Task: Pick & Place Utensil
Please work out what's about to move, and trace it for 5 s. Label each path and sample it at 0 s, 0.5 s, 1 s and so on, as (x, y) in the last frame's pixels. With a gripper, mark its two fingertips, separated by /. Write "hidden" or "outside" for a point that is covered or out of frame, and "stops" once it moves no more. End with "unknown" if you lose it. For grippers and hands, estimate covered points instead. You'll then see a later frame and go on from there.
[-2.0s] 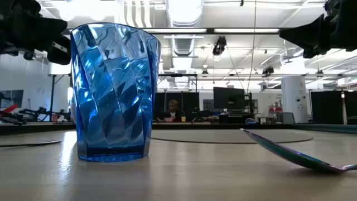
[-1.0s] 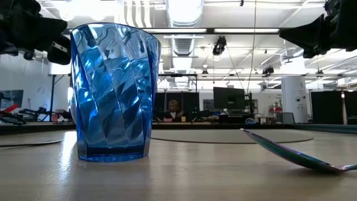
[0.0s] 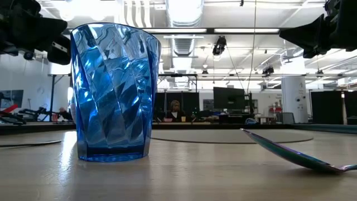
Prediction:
robot's left gripper: (61, 22)/(61, 22) (61, 22)/(61, 22) (61, 22)/(61, 22) (61, 22)/(61, 22) (67, 25)/(67, 25) (67, 25)/(67, 25) (67, 25)/(67, 25) (67, 25)/(67, 25) (67, 26)/(67, 26) (69, 25)/(69, 25) (89, 47)/(87, 41)

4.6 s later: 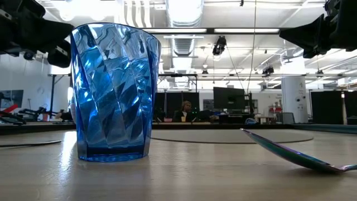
robot's left gripper: (71, 27)/(71, 26) (89, 48)/(88, 42) (89, 28)/(91, 21) (91, 37)/(97, 32) (99, 61)/(105, 58) (100, 69)/(106, 66) (94, 77)/(99, 75) (94, 89)/(100, 88) (93, 95)/(98, 94) (93, 101)/(98, 102) (92, 106)/(97, 106)

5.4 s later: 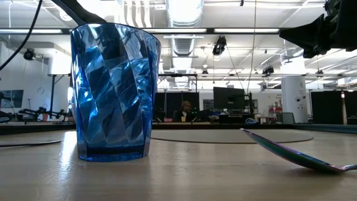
purple bowl: (104, 114) hidden hidden hidden (141, 73) (161, 65) (168, 65) (173, 60) (170, 59) stops
robot's left gripper: (93, 107)/(97, 106) (95, 106)/(95, 106) (95, 103)/(95, 103) (104, 85)/(104, 85) (127, 65)/(127, 65) (146, 57)/(146, 57) (149, 57)/(149, 57) (155, 49)/(155, 49) (150, 48)/(150, 48) stops
robot's right gripper: (279, 34)/(279, 34) (279, 34)/(279, 34) (279, 34)/(279, 34) (279, 34)/(279, 34) (279, 34)/(279, 34) (280, 33)/(280, 33) (283, 18)/(283, 18) outside/(273, 6) outside/(251, 4) (224, 12)/(229, 12) (199, 26)/(207, 22)

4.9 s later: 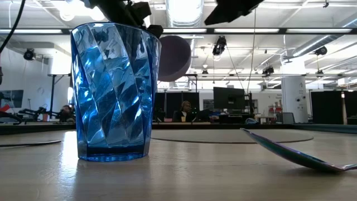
purple bowl: (167, 59) (167, 59) (170, 53) (174, 53) (178, 56) (181, 60) (188, 63) (205, 57) (219, 56) (223, 71) (224, 95)
robot's left gripper: (149, 47)/(149, 47) (148, 46)/(148, 46) (152, 40)/(152, 40) (153, 38)/(153, 38) (155, 38)/(155, 38) (159, 39)/(162, 39) (160, 35)/(166, 36) (159, 32)/(165, 33) (156, 33)/(162, 33) (155, 36)/(160, 36) (154, 37)/(159, 37)
robot's right gripper: (205, 24)/(212, 21) (185, 36)/(193, 31) (184, 39)/(193, 36) (185, 40)/(190, 40) (192, 49)/(192, 49) (193, 52)/(193, 52) (199, 54)/(199, 54) (214, 51)/(214, 51) (228, 47)/(228, 47) (230, 74)/(230, 74) (232, 99)/(232, 99)

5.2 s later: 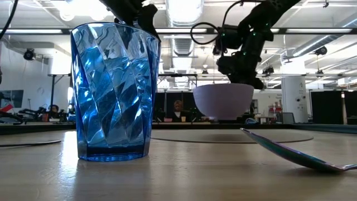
purple bowl: (223, 101) (218, 109) (219, 110) (223, 115) (225, 116) stops
robot's left gripper: (154, 37)/(159, 37) (154, 37)/(159, 37) (154, 37)/(159, 38) (154, 37)/(159, 38) (154, 37)/(159, 38) (154, 37)/(159, 38) (154, 37)/(159, 38) (156, 39)/(160, 39) (157, 38)/(161, 36) (146, 23)/(147, 16) (138, 10)/outside
robot's right gripper: (231, 103)/(231, 103) (226, 107)/(226, 107) (225, 108)/(225, 108) (229, 111)/(229, 111) (231, 113)/(231, 113) (230, 112)/(232, 113) (228, 100)/(231, 102) (229, 70)/(232, 75) (245, 54)/(246, 59) (245, 42)/(245, 49) (245, 42)/(245, 48)

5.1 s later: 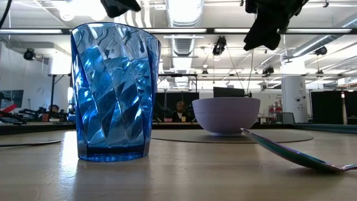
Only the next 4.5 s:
blue translucent cup: (115, 92) (115, 92) (115, 92) (115, 92) (115, 92) (114, 88) (113, 81) (112, 75) (132, 58) (149, 59)
robot's left gripper: (139, 2)/outside outside (125, 6)/outside (125, 29)/(119, 12) (124, 47)/(119, 34) (123, 67)/(117, 57) (120, 69)/(119, 67) (119, 61)/(119, 61) (137, 36)/(137, 36) (143, 44)/(143, 43)
robot's right gripper: (245, 42)/(245, 48) (245, 42)/(244, 49) (245, 44)/(245, 50) (248, 50)/(247, 56) (249, 53)/(248, 58) (248, 52)/(248, 58) (248, 53)/(248, 57) (248, 52)/(248, 57) (249, 52)/(249, 56) (256, 46)/(255, 50)

